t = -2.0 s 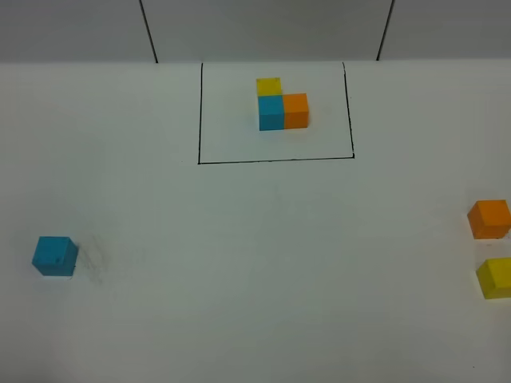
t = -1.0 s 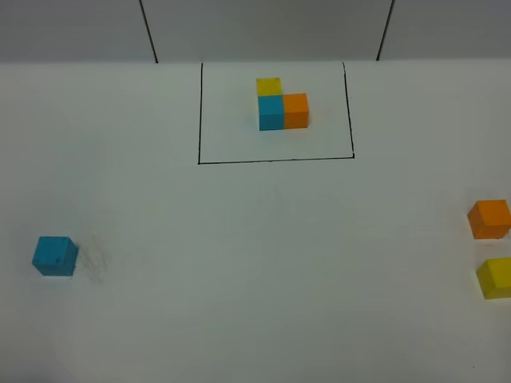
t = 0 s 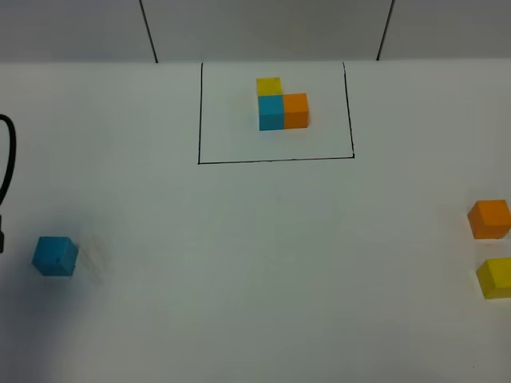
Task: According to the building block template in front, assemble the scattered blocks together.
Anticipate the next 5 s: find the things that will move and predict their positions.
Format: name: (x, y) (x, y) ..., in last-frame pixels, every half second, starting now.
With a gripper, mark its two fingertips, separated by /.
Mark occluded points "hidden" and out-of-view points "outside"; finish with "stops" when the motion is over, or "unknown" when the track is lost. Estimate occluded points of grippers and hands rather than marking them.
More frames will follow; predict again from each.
blue cube: (55, 256) (55, 256) (55, 256) (55, 256) (55, 256) (52, 257) (70, 235) (154, 210) (238, 228) (267, 258) (263, 269)
left gripper: outside (45, 238)/(0, 244) (68, 250)/(6, 256) (76, 254)/(13, 260) (75, 253)/(14, 259) (66, 254)/(20, 259) (80, 228)/(51, 236) (158, 199)/(144, 219) (239, 216)/(232, 243) (269, 245)/(266, 272) (267, 254)/(263, 282)

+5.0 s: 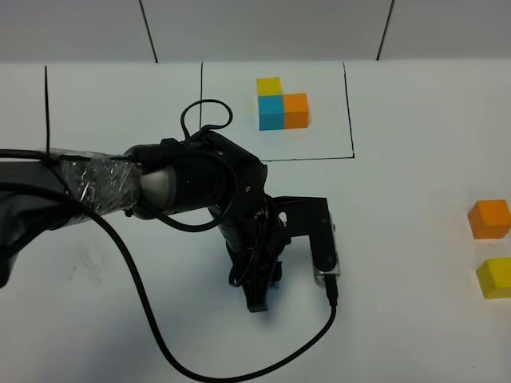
left gripper: (267, 255)/(263, 282) (261, 238)/(260, 279) (192, 201)/(190, 247) outside outside outside outside outside outside outside outside

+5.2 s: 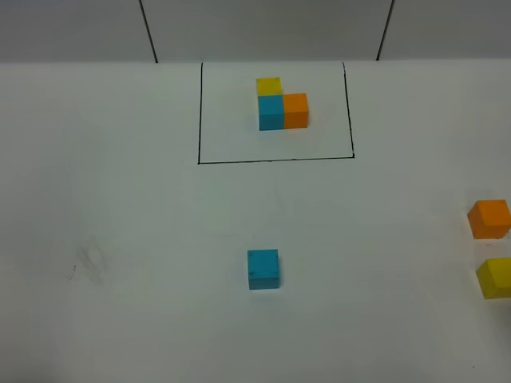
orange cube: (489, 219) (489, 219) (489, 219) (489, 219) (491, 216) (448, 216) (364, 234) (315, 258) (296, 261) (291, 270) (289, 272)
right gripper: outside outside (485, 206)/(509, 205) (466, 216)/(509, 214) (471, 219)/(509, 215) (439, 227)/(462, 211) (361, 251)/(368, 221) (315, 275)/(317, 244) (297, 278)/(298, 247) (292, 286)/(294, 255) (289, 290)/(291, 254)

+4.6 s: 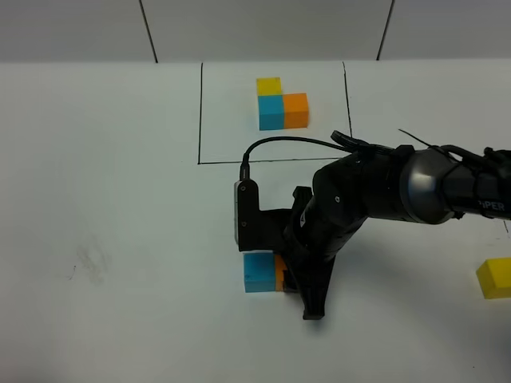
yellow cube: (498, 278) (498, 278) (498, 278) (498, 278) (498, 278) (498, 278) (496, 265) (415, 196) (333, 182) (295, 200) (265, 218)
right gripper: (291, 288)/(293, 257) (290, 289)/(293, 252) (334, 256)/(356, 218) (434, 241)/(463, 227) (480, 263)/(509, 262) (478, 283)/(509, 280) (481, 275)/(509, 270) (402, 204)/(436, 203) (316, 190)/(352, 190) (278, 207)/(313, 207) (247, 226)/(282, 226)

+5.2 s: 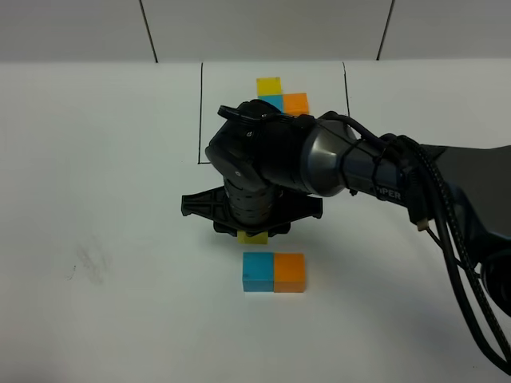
yellow cube: (252, 226) (259, 231) (261, 237) stops
right gripper: (235, 233)/(270, 234) (241, 238)/(276, 239) (244, 246)/(280, 248) (241, 250)/(277, 251) (236, 244)/(278, 243) (226, 219)/(287, 211) outside outside outside outside outside

